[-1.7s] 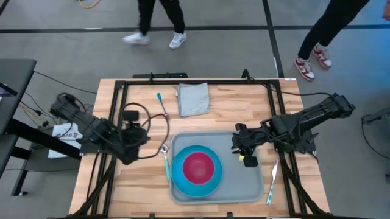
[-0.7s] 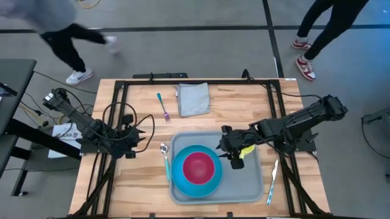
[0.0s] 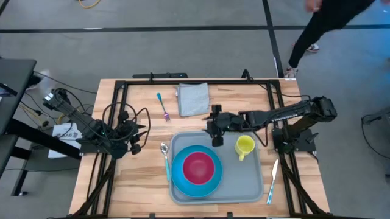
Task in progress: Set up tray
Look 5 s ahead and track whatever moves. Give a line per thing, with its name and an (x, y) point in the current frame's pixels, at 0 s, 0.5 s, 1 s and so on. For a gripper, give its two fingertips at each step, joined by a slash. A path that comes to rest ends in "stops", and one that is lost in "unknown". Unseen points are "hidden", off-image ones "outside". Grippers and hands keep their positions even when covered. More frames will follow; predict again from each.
grey cloth napkin: (193, 100) (193, 100) (193, 100) (193, 100) (193, 100) (193, 100) (193, 100) (200, 106) (208, 115) (218, 128) (224, 145)
robot's right gripper: (202, 129)/(202, 120) (199, 120)/(200, 112) (194, 118)/(195, 111) (194, 117)/(195, 111) (195, 118)/(195, 111) (195, 114)/(196, 108) (195, 115)/(196, 109) (198, 110)/(198, 110) (206, 116)/(206, 116) (220, 135)/(220, 135) (227, 156)/(227, 156)

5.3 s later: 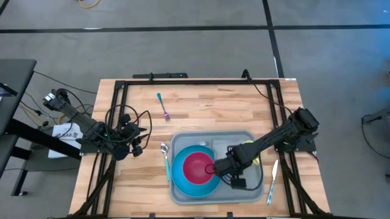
grey cloth napkin: (227, 155) (232, 163) (233, 167) (234, 167) (234, 167) stops
pink bowl: (199, 168) (199, 168) (199, 168) (200, 168) (205, 167) (210, 168) stops
robot's right gripper: (233, 171)/(233, 171) (236, 183)/(235, 181) (226, 181)/(225, 175) (222, 167)/(222, 165) (227, 172)/(227, 172) (236, 182)/(236, 182) (228, 177)/(228, 177) (227, 176)/(227, 176) (234, 170)/(234, 170) (244, 180)/(244, 180) (240, 179)/(240, 179)

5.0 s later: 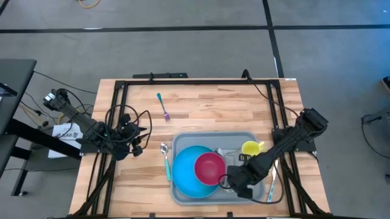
yellow mug: (252, 151) (253, 153) (253, 153) (253, 153) (253, 152) (251, 142) stops
robot's right gripper: (240, 179)/(240, 179) (250, 170)/(250, 170) (254, 173)/(255, 170) (254, 163)/(255, 155) (255, 162)/(256, 154) (253, 150)/(253, 150) (253, 148)/(253, 148) (249, 151)/(249, 148) (251, 149)/(251, 143) (238, 165)/(238, 157) (240, 180)/(243, 174)

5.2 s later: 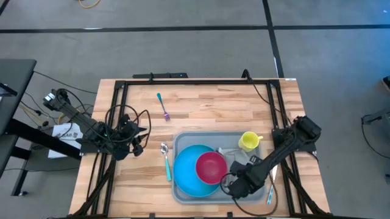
grey cloth napkin: (237, 170) (237, 170) (237, 170) (239, 172) (242, 176) stops
pink bowl: (211, 168) (211, 168) (211, 168) (211, 168) (211, 168) (211, 168) (209, 169) (204, 171) (201, 172) stops
robot's left gripper: (147, 129)/(149, 133) (146, 136)/(148, 139) (146, 138)/(147, 142) (146, 137)/(147, 141) (146, 136)/(147, 140) (146, 136)/(148, 140) (146, 136)/(148, 140) (146, 136)/(147, 140) (147, 131)/(148, 135) (149, 136)/(151, 140) (162, 147)/(163, 153)
robot's right gripper: (245, 178)/(248, 173) (250, 177)/(255, 172) (247, 180)/(253, 175) (254, 183)/(254, 183) (256, 188)/(257, 187) (255, 190)/(260, 186) (232, 168)/(236, 164) (220, 165)/(220, 165) (225, 156)/(225, 156) (219, 135)/(219, 135) (218, 136)/(219, 136)

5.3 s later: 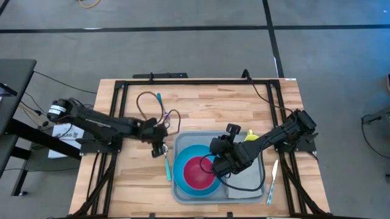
spoon with teal handle: (166, 161) (166, 161) (166, 161) (167, 162) (167, 163) (170, 157) (174, 149) (178, 141) (192, 141) (204, 146) (207, 153)
robot's left gripper: (164, 138)/(165, 143) (164, 140)/(164, 145) (162, 140)/(162, 144) (165, 143)/(165, 147) (164, 145)/(164, 149) (165, 149)/(165, 149) (167, 145)/(167, 145) (170, 127)/(170, 127) (184, 122)/(184, 122) (200, 132)/(200, 132) (199, 140)/(199, 140)
robot's right gripper: (219, 137)/(219, 137) (220, 137)/(220, 137) (221, 138)/(221, 137) (221, 137)/(221, 137) (221, 138)/(221, 138) (221, 138)/(221, 138) (222, 141)/(222, 141) (228, 146)/(228, 145) (244, 138)/(247, 134) (228, 144)/(230, 141) (214, 148)/(216, 144)

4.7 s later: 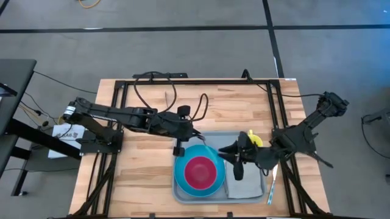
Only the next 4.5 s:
spoon with teal handle: (207, 148) (207, 157) (208, 156) (209, 155) (218, 163) (239, 171) (250, 175) (251, 177) stops
robot's left gripper: (200, 134)/(200, 134) (199, 142)/(199, 142) (200, 141)/(200, 141) (198, 141)/(198, 142) (197, 138)/(197, 143) (195, 136)/(194, 141) stops
robot's right gripper: (218, 154)/(219, 150) (209, 156)/(210, 152) (201, 158)/(202, 154) (202, 156)/(202, 155) (211, 164)/(211, 163) (238, 171)/(239, 170) (246, 180)/(246, 179) (247, 178)/(248, 178) (252, 179)/(254, 178) (252, 185)/(255, 183)

